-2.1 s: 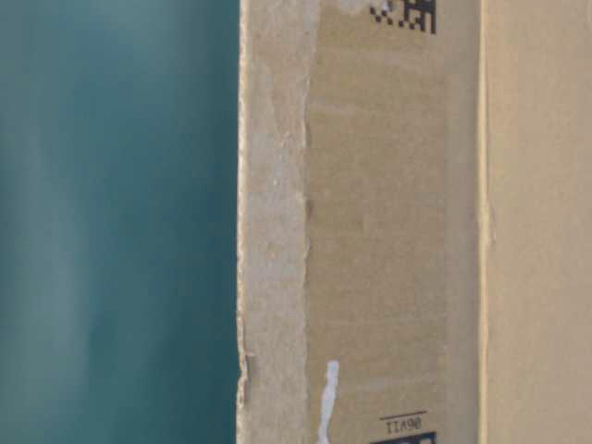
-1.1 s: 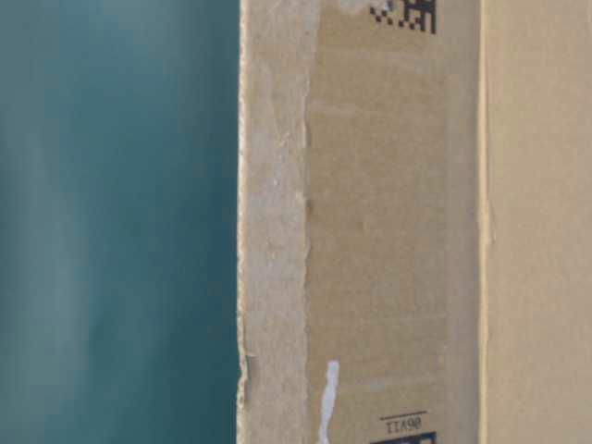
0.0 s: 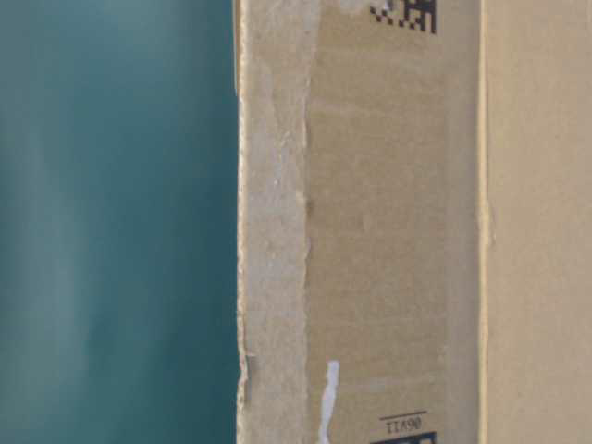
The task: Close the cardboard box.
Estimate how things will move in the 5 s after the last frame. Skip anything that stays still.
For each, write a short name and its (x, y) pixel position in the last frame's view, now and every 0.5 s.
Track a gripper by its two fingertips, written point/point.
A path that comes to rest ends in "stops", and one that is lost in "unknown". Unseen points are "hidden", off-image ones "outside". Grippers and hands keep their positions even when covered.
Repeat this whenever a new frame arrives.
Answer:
cardboard box: (416, 222) (416, 222) (416, 222) (416, 222) (416, 222) (416, 222) (416, 222) (416, 222) (417, 222) (419, 222) (446, 222)
left gripper: outside outside outside (320, 269)/(316, 265) (343, 189)/(339, 185) (372, 203)/(368, 200) (362, 190)/(359, 186) (361, 185)/(356, 181) stops
right gripper: outside outside outside outside outside outside (219, 55)/(207, 61) outside outside (294, 0)/(284, 2) (376, 22)/(364, 26)

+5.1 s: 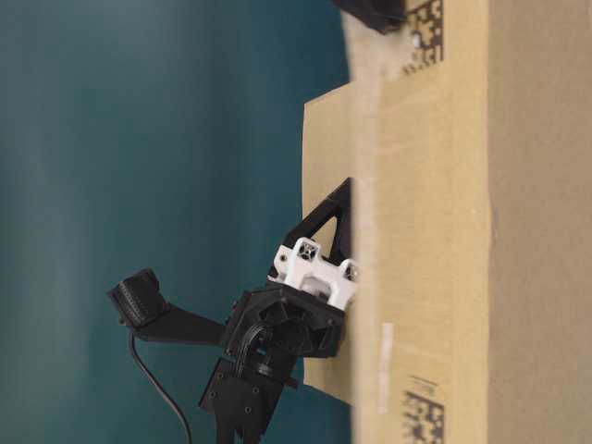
cardboard box: (453, 222) (457, 226) (446, 226) (445, 226) (444, 226) (441, 226) (450, 226) (464, 225) (482, 224) stops
left gripper: (362, 184)/(356, 180) (362, 184)/(356, 180) (282, 192)/(278, 189) (288, 220)/(283, 218) (294, 249)/(290, 247) (285, 253)/(282, 251) (317, 266)/(313, 262) (352, 279)/(348, 274) (390, 292)/(387, 287) (394, 296)/(390, 291) (402, 299)/(397, 292)
right gripper: (398, 28)/(385, 32) (430, 40)/(418, 44) (430, 41)/(418, 45) (428, 43)/(416, 47) (426, 44)/(414, 49) (426, 44)/(413, 49) (424, 47)/(411, 51) (422, 50)/(409, 54) (418, 54)/(405, 58) (401, 70)/(389, 74) (405, 76)/(393, 81)

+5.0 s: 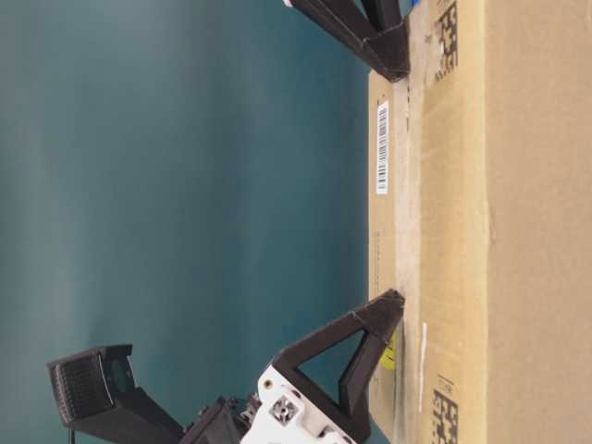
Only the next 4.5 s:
left gripper: (402, 299)/(397, 292) (363, 342)/(353, 334) (382, 392)/(370, 385) (402, 402)/(392, 396) stops

